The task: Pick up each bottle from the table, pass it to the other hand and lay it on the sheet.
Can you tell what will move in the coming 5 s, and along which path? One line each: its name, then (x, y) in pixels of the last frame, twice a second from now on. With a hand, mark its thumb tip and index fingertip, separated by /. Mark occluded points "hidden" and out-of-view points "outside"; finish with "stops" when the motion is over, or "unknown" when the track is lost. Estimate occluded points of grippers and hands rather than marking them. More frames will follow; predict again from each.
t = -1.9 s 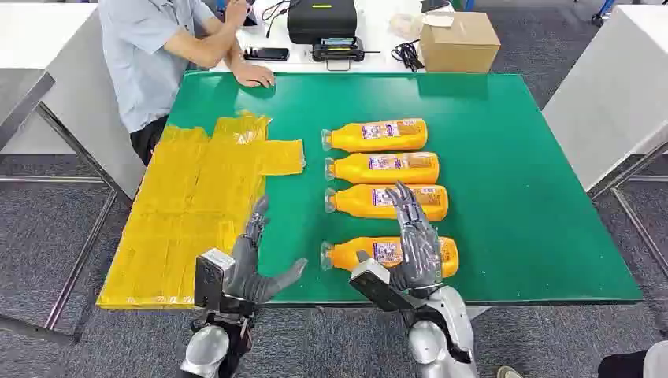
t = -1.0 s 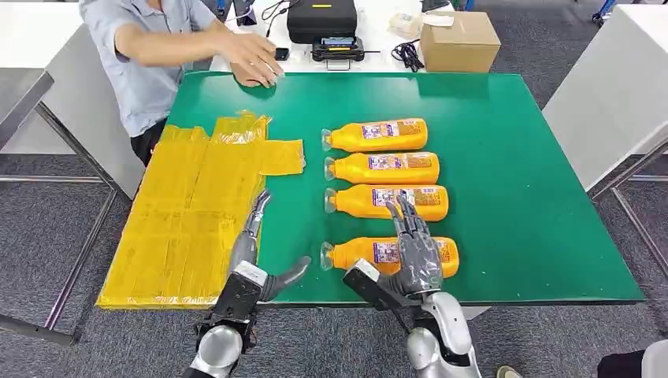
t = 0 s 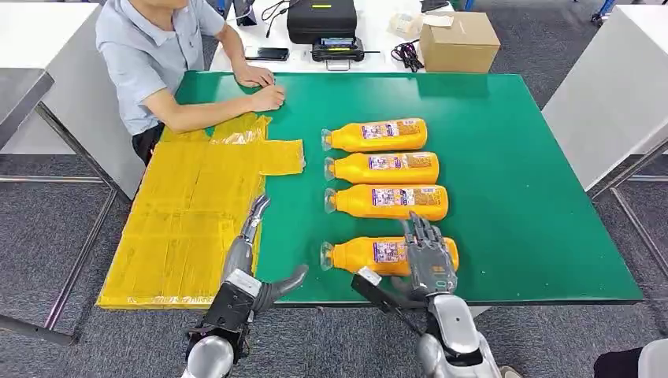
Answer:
orange detergent bottle: (394, 256) (394, 251) (395, 247) (394, 247) (394, 248) (394, 252) (394, 250) (380, 250) (355, 244) (332, 231) (317, 230)
left robot hand: (306, 266)/(267, 196) (308, 269)/(271, 198) (310, 270)/(274, 198) (313, 272)/(280, 200) (315, 273)/(282, 200) (317, 274)/(284, 201) (317, 271)/(282, 201) (309, 262)/(267, 199) (326, 276)/(294, 217) (335, 265)/(295, 221) (332, 254)/(287, 219)
right robot hand: (392, 280)/(404, 221) (397, 275)/(411, 220) (399, 273)/(414, 219) (400, 271)/(412, 219) (401, 271)/(409, 223) (402, 273)/(408, 229) (404, 275)/(412, 232) (392, 283)/(400, 236) (361, 277)/(375, 230) (341, 269)/(355, 221) (326, 270)/(339, 220)

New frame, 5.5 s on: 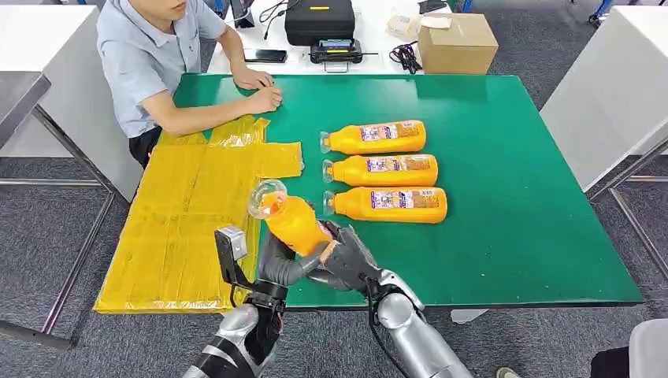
orange detergent bottle: (303, 231) (298, 226) (274, 215) (236, 228) (223, 232) (234, 211) (233, 215) (233, 218) (233, 219) (231, 215) (220, 194)
orange detergent bottle: (388, 205) (388, 205) (388, 205) (388, 205) (388, 205) (388, 205) (388, 205) (388, 205) (392, 212) (406, 240) (407, 242)
left robot hand: (328, 244)/(280, 217) (321, 242)/(274, 211) (291, 238)/(261, 194) (250, 251)/(250, 204) (240, 254)/(239, 205) (248, 232)/(249, 194) (256, 244)/(267, 200) (281, 257)/(287, 203) (312, 271)/(295, 201) (314, 275)/(283, 199) (310, 275)/(276, 199)
right robot hand: (310, 274)/(325, 221) (307, 280)/(320, 212) (315, 292)/(328, 226) (324, 290)/(335, 226) (324, 291)/(337, 229) (328, 288)/(341, 227) (332, 291)/(347, 230) (351, 288)/(366, 228) (390, 273)/(396, 217) (411, 272)/(414, 214) (425, 272)/(431, 213)
human hand on the left: (274, 90)/(282, 98) (274, 90)/(282, 98) (274, 90)/(282, 98) (274, 90)/(282, 98) (274, 90)/(282, 98) (276, 91)/(283, 99) (276, 91)/(283, 99) (283, 117)/(294, 121) (319, 194)/(335, 204) (331, 222)/(342, 235) (259, 198)/(274, 200)
second person's hand: outside outside outside (660, 216)/(639, 229) (649, 219)/(624, 233) (645, 236)/(620, 250) outside outside outside outside outside

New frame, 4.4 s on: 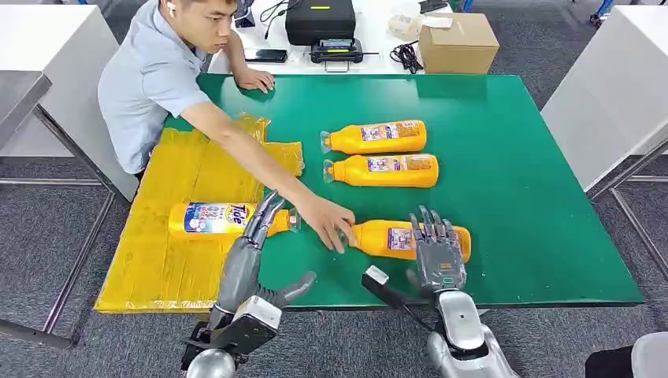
orange detergent bottle: (233, 219) (222, 198) (218, 160) (221, 120) stops
orange detergent bottle: (406, 240) (407, 241) (407, 241) (407, 239) (408, 238) (408, 239) (408, 239) (386, 242) (368, 236) (350, 230) (330, 238)
left robot hand: (314, 275)/(284, 198) (311, 275)/(277, 199) (310, 276)/(276, 201) (319, 279)/(287, 205) (333, 288)/(307, 212) (338, 292)/(314, 216) (342, 296)/(320, 218) (316, 265)/(269, 195) (314, 263)/(275, 201) (312, 261)/(281, 207) (325, 262)/(286, 221)
right robot hand: (408, 273)/(411, 214) (422, 272)/(428, 213) (430, 269)/(437, 209) (429, 265)/(438, 208) (430, 265)/(438, 212) (431, 264)/(439, 218) (434, 267)/(440, 221) (413, 274)/(414, 230) (392, 271)/(397, 224) (370, 269)/(380, 218) (346, 279)/(357, 228)
human hand on the left: (345, 227)/(356, 242) (274, 202)/(288, 207) (230, 154)/(248, 151) (249, 97)/(265, 96) (280, 88)/(289, 95) stops

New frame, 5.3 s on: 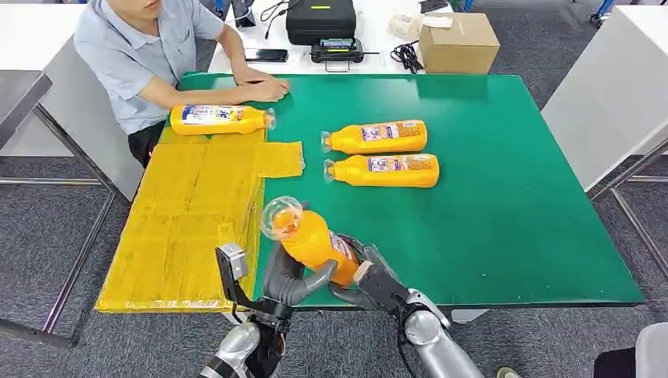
orange detergent bottle: (317, 245) (315, 243) (304, 242) (281, 236) (242, 230) (234, 231) stops
orange detergent bottle: (384, 170) (384, 170) (384, 170) (384, 170) (384, 170) (385, 171) (385, 171) (385, 171) (385, 171) (395, 194) (411, 219)
left robot hand: (335, 262)/(289, 231) (333, 259)/(287, 228) (318, 264)/(301, 221) (296, 262)/(301, 211) (262, 254)/(267, 208) (255, 252)/(261, 210) (257, 247)/(266, 207) (262, 254)/(272, 207) (290, 267)/(291, 208) (306, 271)/(281, 203) (307, 273)/(279, 202)
right robot hand: (332, 287)/(342, 236) (327, 289)/(340, 236) (333, 294)/(352, 238) (342, 293)/(363, 235) (351, 283)/(367, 222) (352, 280)/(370, 219) (353, 277)/(371, 218) (361, 273)/(378, 214) (392, 263)/(405, 206) (424, 261)/(434, 204) (433, 262)/(444, 207)
human hand on the left: (280, 84)/(289, 91) (280, 84)/(289, 91) (280, 84)/(289, 91) (280, 84)/(289, 91) (280, 84)/(289, 91) (281, 84)/(290, 91) (282, 85)/(291, 92) (282, 85)/(291, 93) (289, 97)/(302, 104) (324, 169)/(340, 178) (322, 209)/(337, 218)

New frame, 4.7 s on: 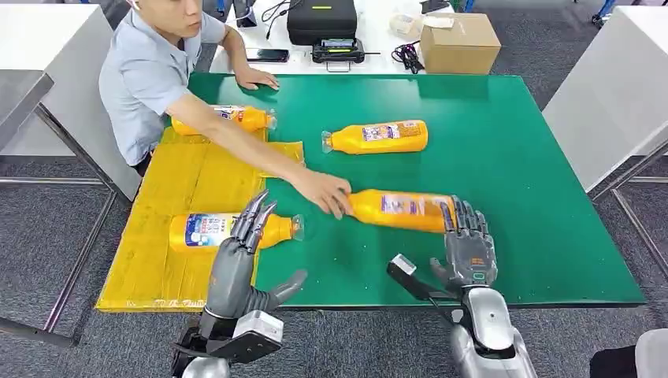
orange detergent bottle: (235, 231) (235, 231) (228, 207) (223, 168) (222, 150) stops
orange detergent bottle: (402, 210) (417, 226) (426, 235) (427, 234) (428, 232) (429, 229) (401, 230) (365, 231) (330, 233) (324, 232) (323, 233)
left robot hand: (305, 273)/(276, 203) (309, 273)/(281, 202) (319, 275)/(295, 204) (329, 281)/(310, 209) (336, 284)/(315, 212) (339, 285)/(316, 211) (341, 278)/(311, 214) (342, 270)/(305, 218) (342, 262)/(299, 222) (342, 253)/(299, 219) (343, 251)/(301, 215)
right robot hand: (432, 261)/(443, 204) (433, 262)/(445, 209) (434, 261)/(444, 208) (438, 259)/(446, 209) (441, 258)/(450, 214) (443, 259)/(454, 217) (414, 265)/(427, 221) (378, 271)/(392, 225) (341, 278)/(357, 230) (332, 280)/(350, 233) (334, 281)/(351, 226)
human hand on the left: (340, 197)/(353, 211) (310, 218)/(326, 222) (260, 205)/(276, 211) (254, 127)/(267, 136) (271, 79)/(282, 87) (282, 84)/(291, 92) stops

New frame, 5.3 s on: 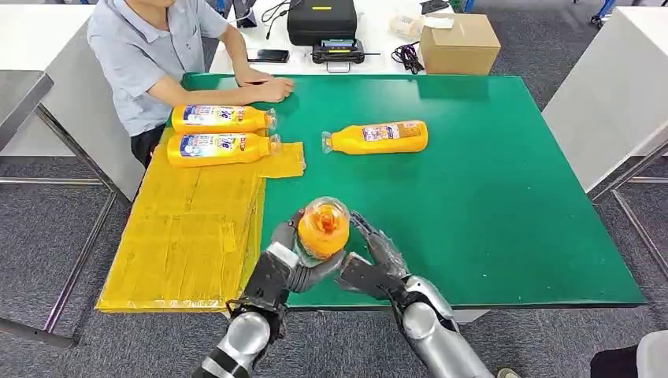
orange detergent bottle: (322, 234) (287, 224) (216, 220) (218, 234) (228, 210) (228, 210) (227, 214) stops
orange detergent bottle: (378, 137) (378, 137) (378, 137) (378, 137) (378, 137) (378, 137) (378, 137) (378, 137) (379, 150) (387, 207) (400, 240)
left robot hand: (343, 254)/(303, 211) (304, 251)/(295, 193) (245, 240)/(248, 196) (250, 252)/(253, 210) (253, 233)/(259, 200) (254, 233)/(261, 200) (259, 239)/(268, 202) (268, 249)/(284, 205) (293, 265)/(308, 208) (314, 282)/(291, 211) (303, 277)/(278, 209)
right robot hand: (338, 282)/(352, 215) (360, 265)/(371, 210) (357, 257)/(366, 204) (359, 259)/(368, 207) (360, 259)/(368, 208) (361, 260)/(369, 208) (366, 264)/(377, 213) (372, 269)/(387, 217) (370, 267)/(395, 209) (378, 260)/(410, 200) (402, 281)/(416, 221)
human hand on the left: (285, 82)/(294, 89) (285, 82)/(294, 89) (285, 82)/(294, 89) (285, 82)/(294, 89) (285, 82)/(294, 89) (286, 84)/(295, 90) (286, 83)/(295, 89) (292, 88)/(303, 93) (321, 128)/(339, 130) (328, 200)/(339, 212) (316, 216)/(334, 227)

